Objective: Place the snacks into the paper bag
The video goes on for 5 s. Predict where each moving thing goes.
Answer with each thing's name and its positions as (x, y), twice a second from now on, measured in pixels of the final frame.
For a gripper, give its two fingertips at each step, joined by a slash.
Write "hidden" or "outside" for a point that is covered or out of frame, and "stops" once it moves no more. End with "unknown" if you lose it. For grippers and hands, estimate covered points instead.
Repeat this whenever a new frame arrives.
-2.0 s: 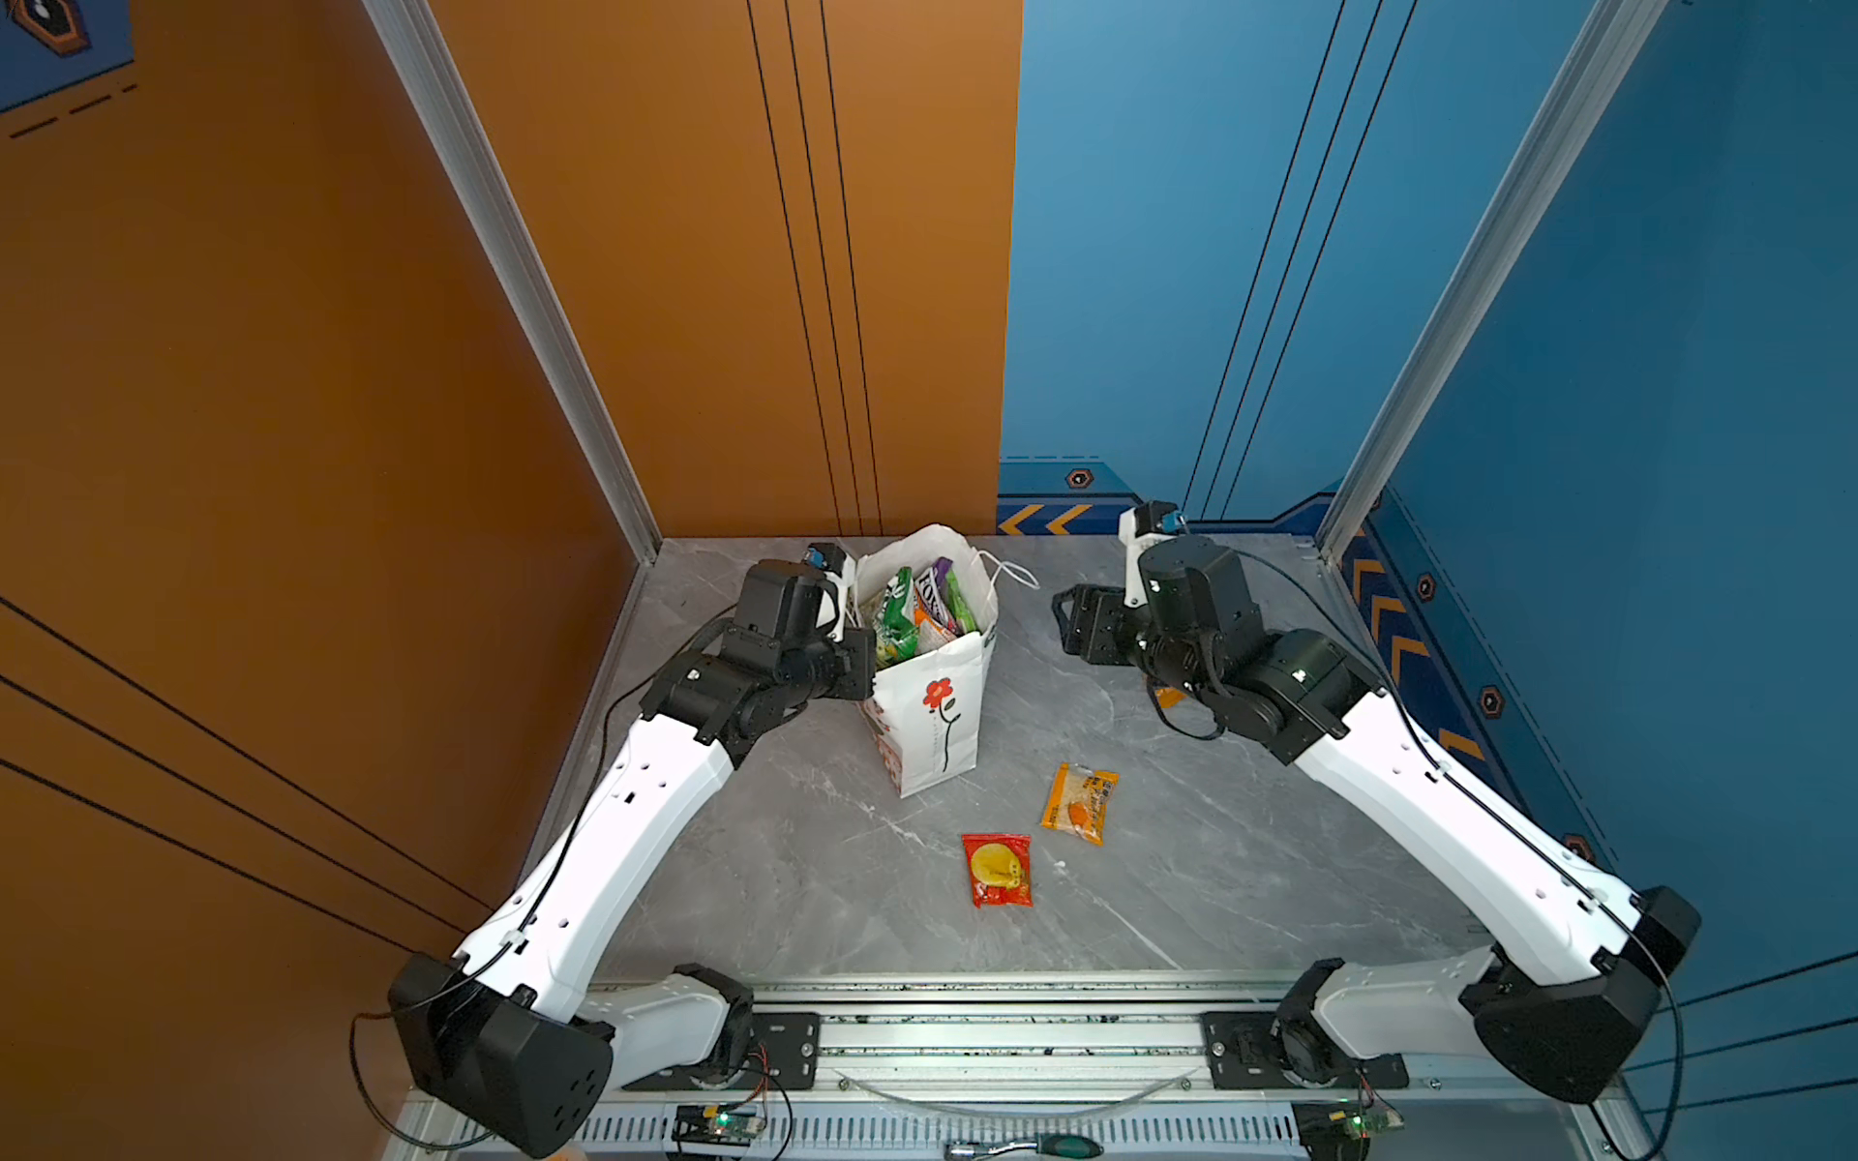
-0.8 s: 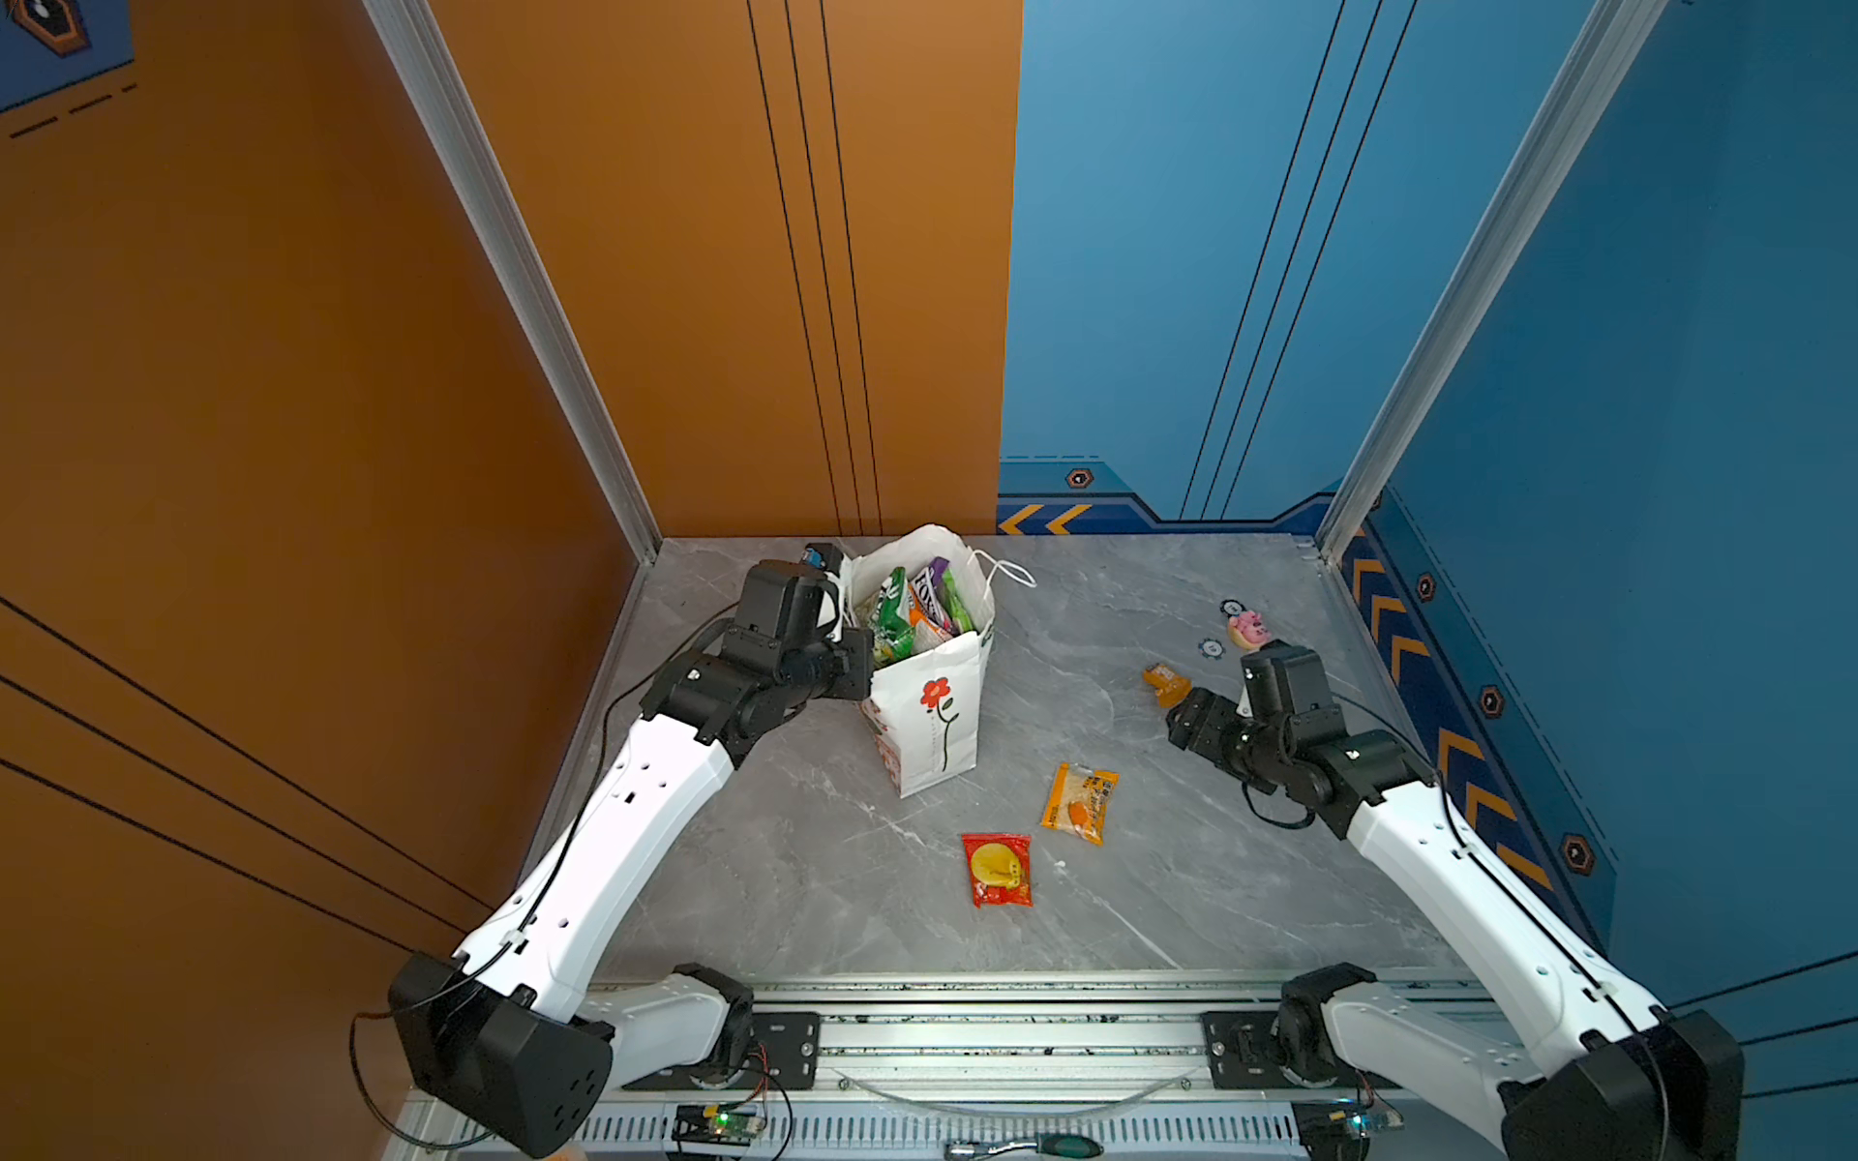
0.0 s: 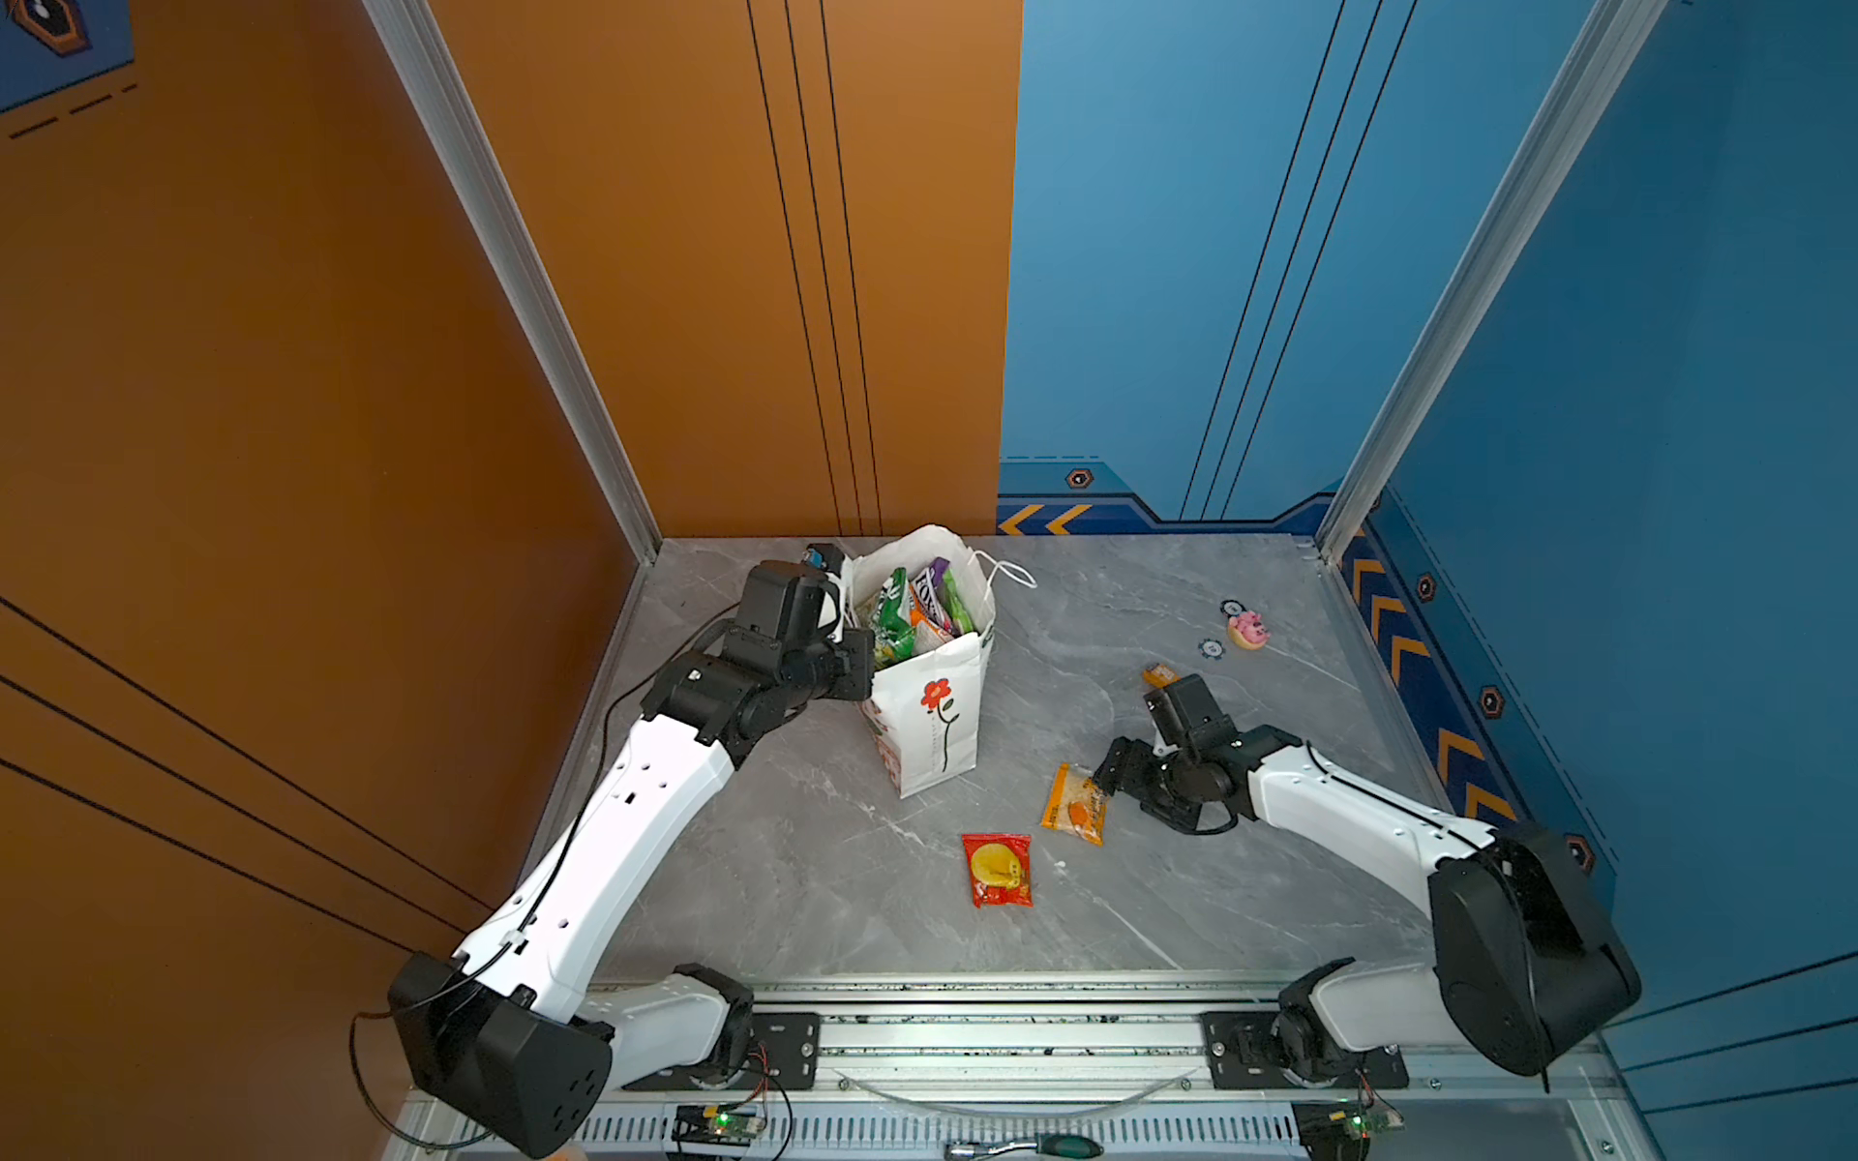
orange snack packet: (1080, 801) (1079, 801) (1081, 798) (1096, 781) (1121, 749) (1096, 667) (1066, 587) (1023, 533) (969, 525) (934, 553) (925, 572)
robot's right gripper: (1095, 780)/(1146, 808) (1075, 803)/(1112, 819) (1073, 800)/(1080, 802) (1098, 784)/(1101, 785) (1124, 751)/(1126, 752) (1123, 667)/(1125, 668) (1083, 576)/(1085, 577) (1039, 539)/(1041, 539) (976, 525)/(978, 525) (941, 556)/(942, 557) (932, 577)/(935, 577)

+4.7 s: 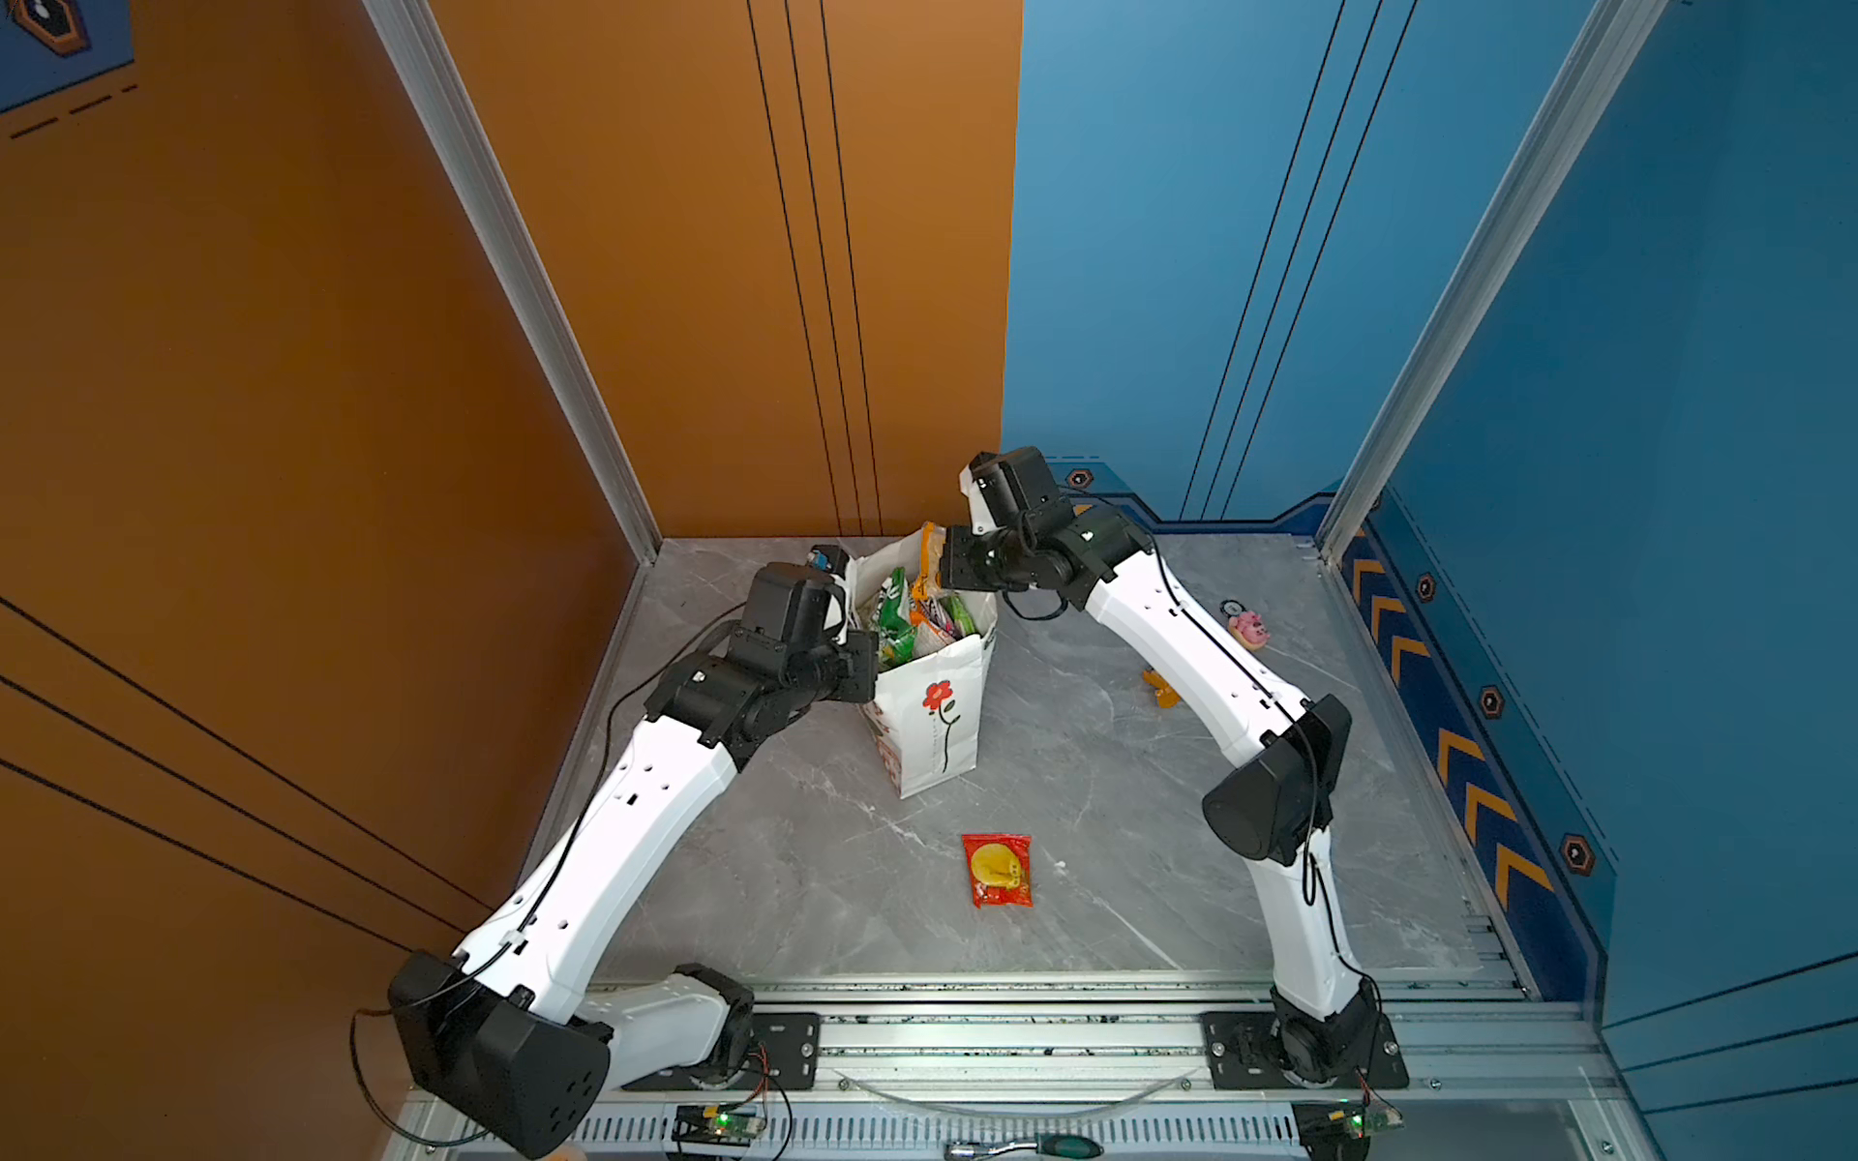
robot's right gripper: (942, 565)/(944, 565) (931, 576)/(935, 576) (921, 571)/(939, 573) (918, 572)/(940, 573) (969, 609)/(999, 606) (1056, 701)/(1101, 699) (1070, 791)/(1122, 808) (1012, 855)/(1063, 876) (992, 862)/(1047, 877) (983, 880)/(1021, 888) (994, 879)/(1006, 881)

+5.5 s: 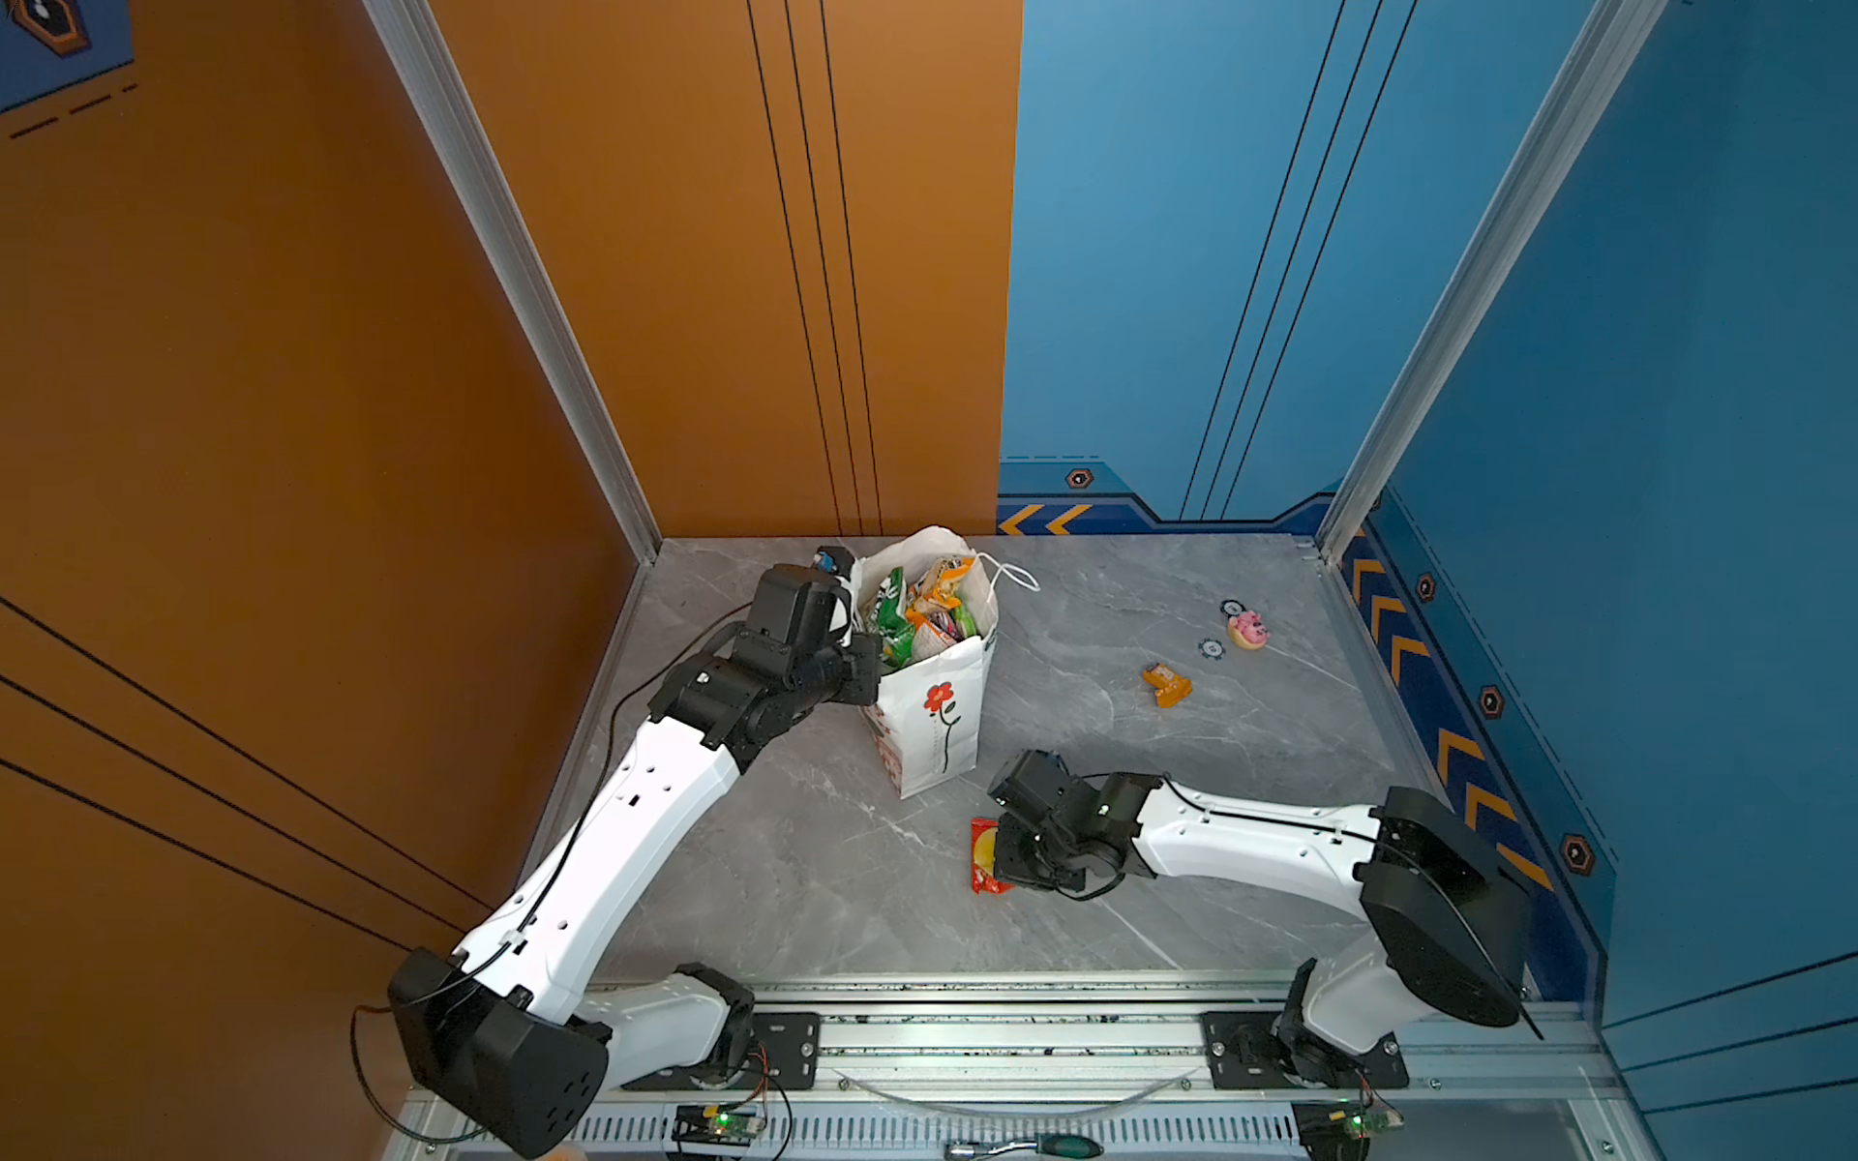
red and yellow snack packet: (999, 856) (1069, 761) (1099, 612) (1022, 557) (955, 569) (930, 590) stops
robot's right gripper: (1003, 868)/(1008, 869) (1054, 795)/(1057, 796) (1114, 615)/(1117, 616) (1023, 568)/(1025, 568) (970, 576)/(972, 576) (940, 603)/(942, 602) (938, 607)/(940, 606) (929, 624)/(939, 621) (929, 614)/(955, 607) (973, 573)/(1012, 566) (983, 577)/(1020, 575)

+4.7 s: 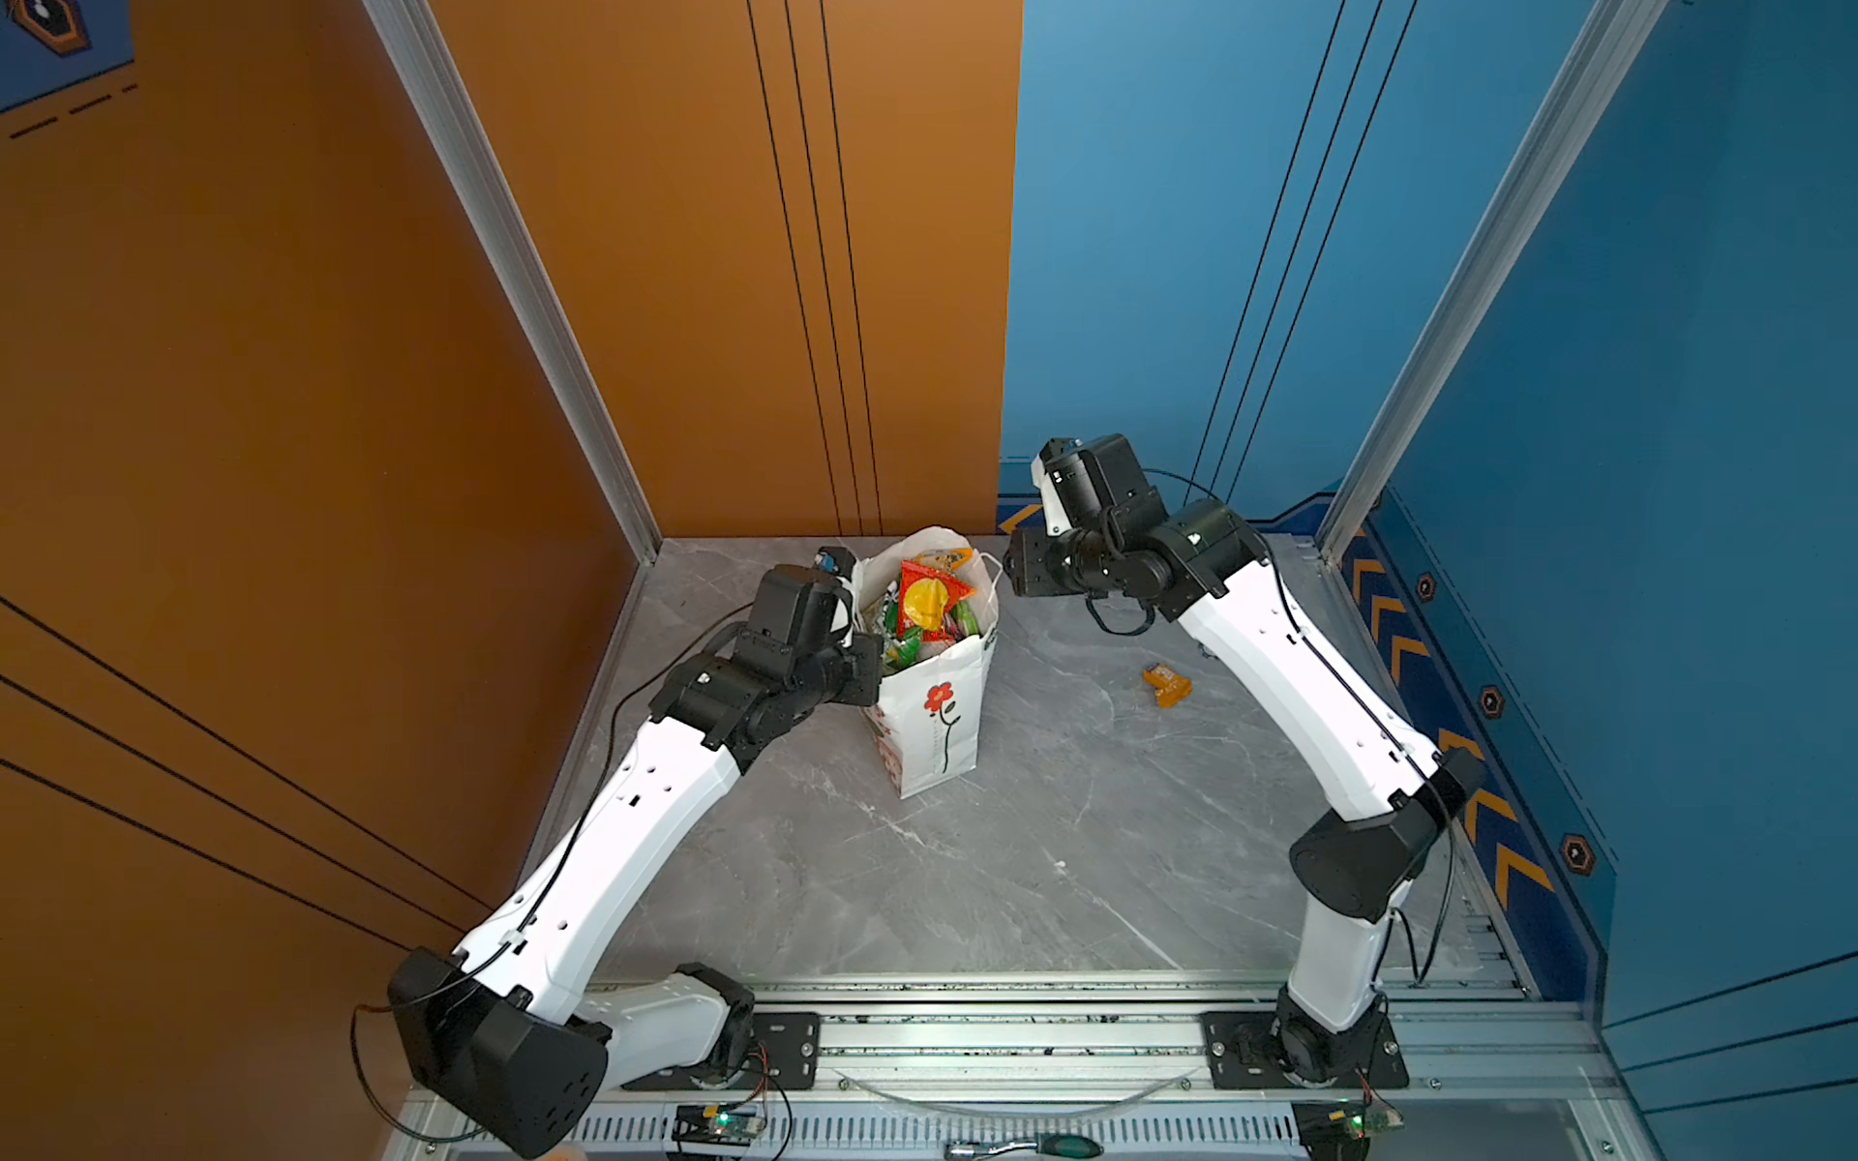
white paper bag with red flower: (926, 659) (926, 659) (920, 656) (999, 671) (1003, 676) stops
orange snack packet: (943, 578) (943, 578) (932, 580) (1017, 598) (1020, 603) stops
red and yellow snack packet: (929, 601) (929, 601) (941, 630) (1009, 657) stops
robot's left gripper: (869, 653)/(871, 653) (869, 653)/(871, 653) (868, 648)/(870, 648) (934, 652)/(936, 653) stops
robot's right gripper: (1004, 564)/(1043, 562) (974, 585)/(999, 583) (965, 592)/(966, 592) (1062, 634)/(1064, 634) (1054, 622)/(1055, 622) (1034, 632)/(1046, 632) (1058, 597)/(1110, 601) (1190, 582)/(1248, 605) (1174, 637)/(1221, 668) (1144, 637)/(1191, 656) (1138, 672)/(1178, 684)

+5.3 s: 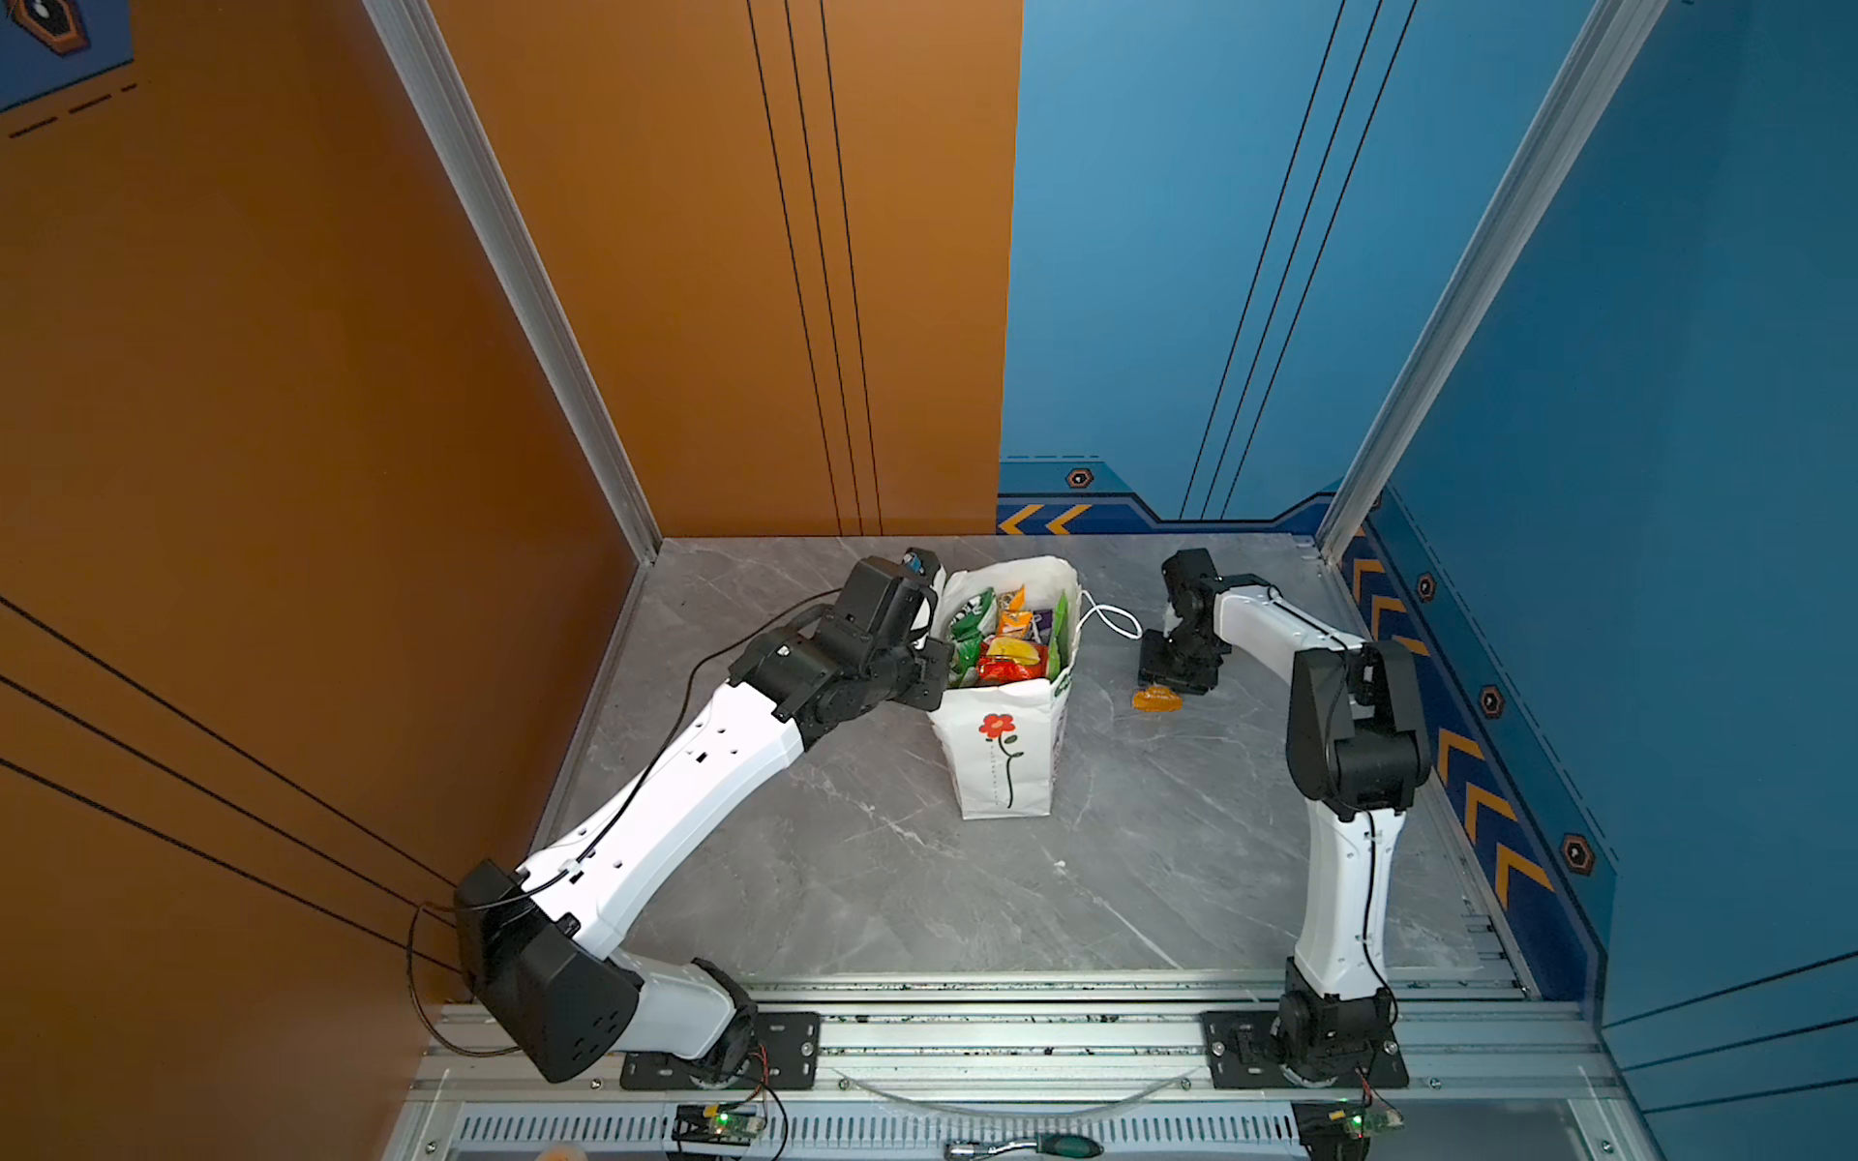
small amber snack pouch: (1158, 691) (1173, 691) (1187, 644) (1137, 615) (1065, 607) (1004, 636) (1012, 650) (1016, 646) (1016, 644) (987, 648) (992, 641)
robot's right gripper: (1142, 683)/(1172, 690) (1161, 681)/(1182, 687) (1179, 625)/(1202, 633) (1166, 565)/(1192, 570) (1039, 574)/(1066, 569) (993, 597)/(1019, 590) (985, 608)/(1030, 596) (1041, 598)/(1093, 592) (1064, 624)/(1096, 622) (1024, 636)/(1026, 636) (1032, 645)/(1034, 644)

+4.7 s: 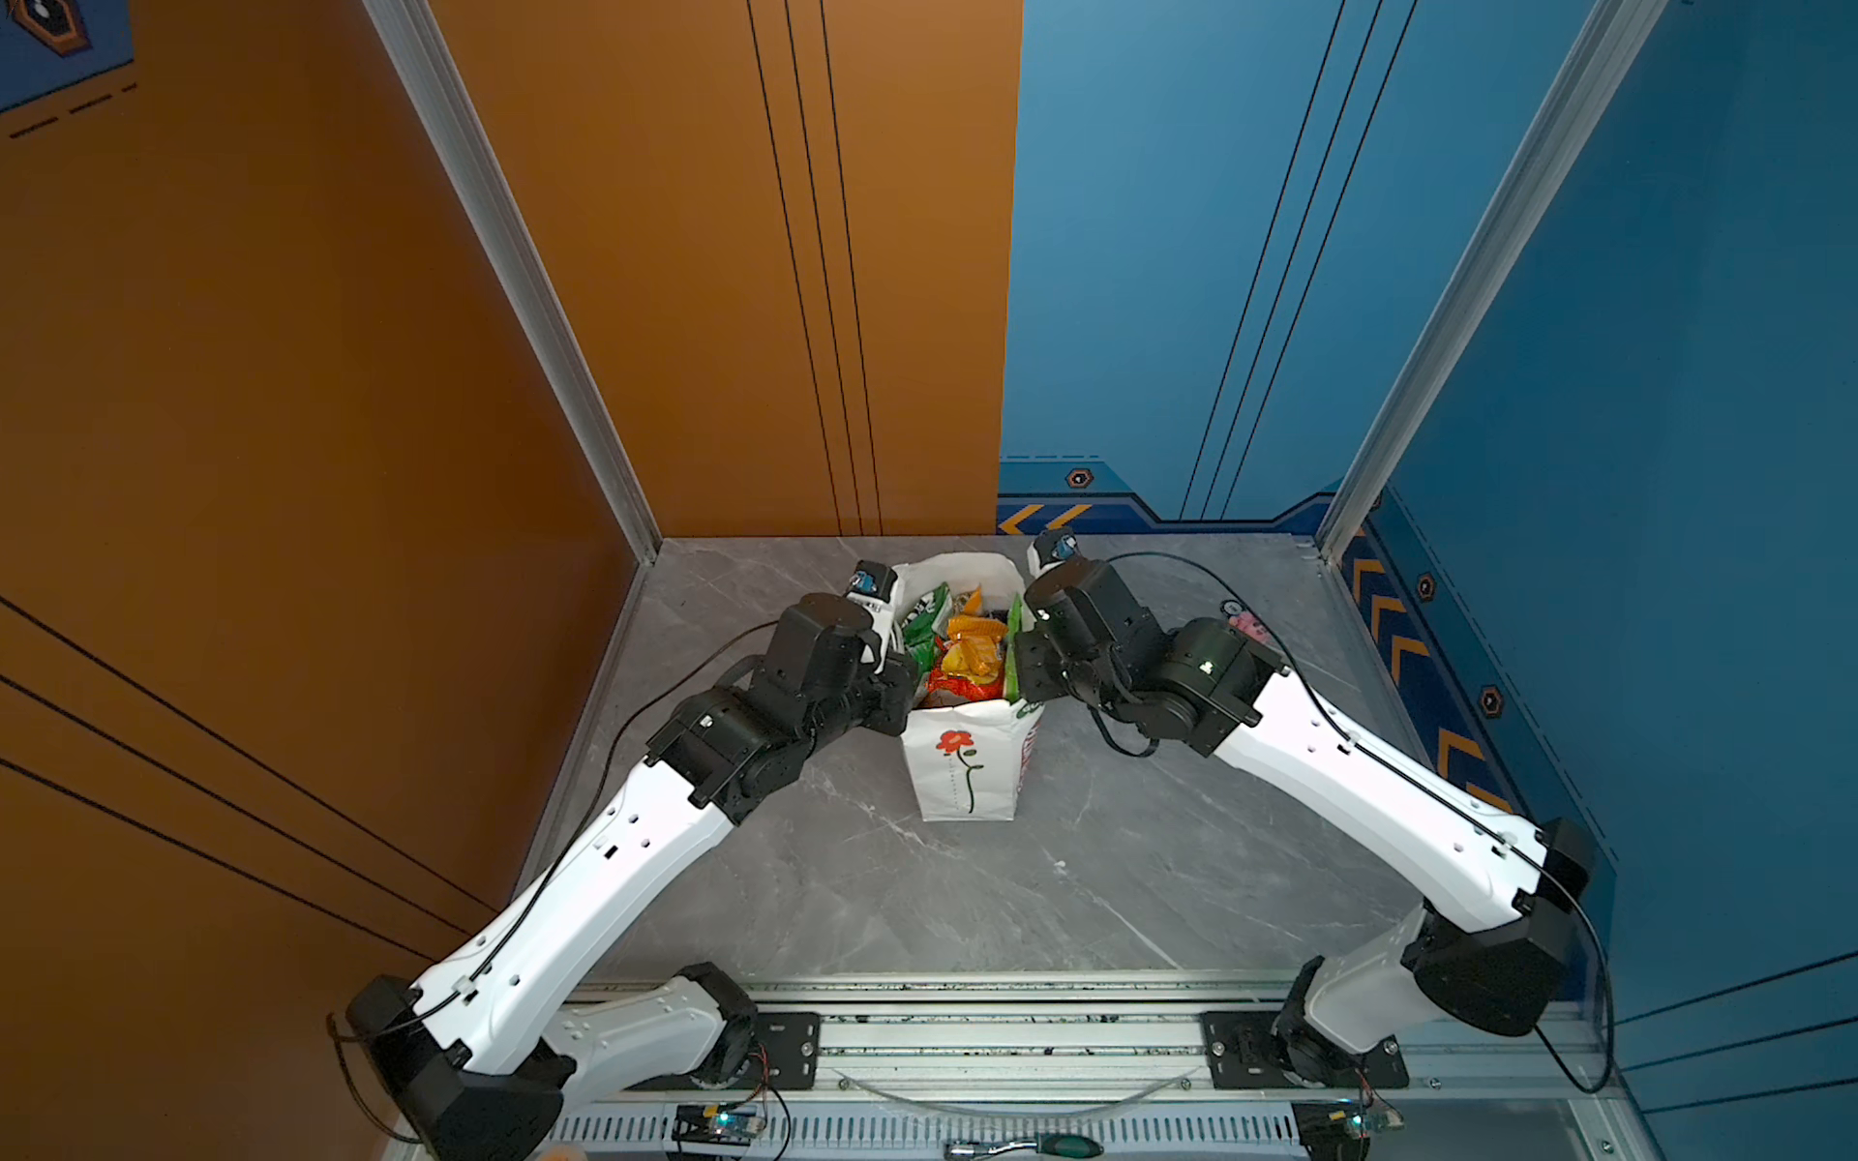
robot's left gripper: (901, 660)/(903, 661) (935, 656)/(937, 657) (921, 643)/(950, 652) (859, 626)/(937, 646) (759, 610)/(853, 616) (646, 728)/(732, 690) (684, 732)/(761, 714) (715, 709)/(788, 705) stops
robot's right gripper: (1033, 638)/(1035, 637) (1039, 637)/(1040, 637) (1033, 627)/(1072, 625) (1018, 618)/(1089, 614) (1118, 608)/(1199, 609) (1233, 663)/(1318, 686) (1226, 712)/(1308, 725) (1216, 713)/(1294, 723) (1203, 697)/(1279, 701) stops

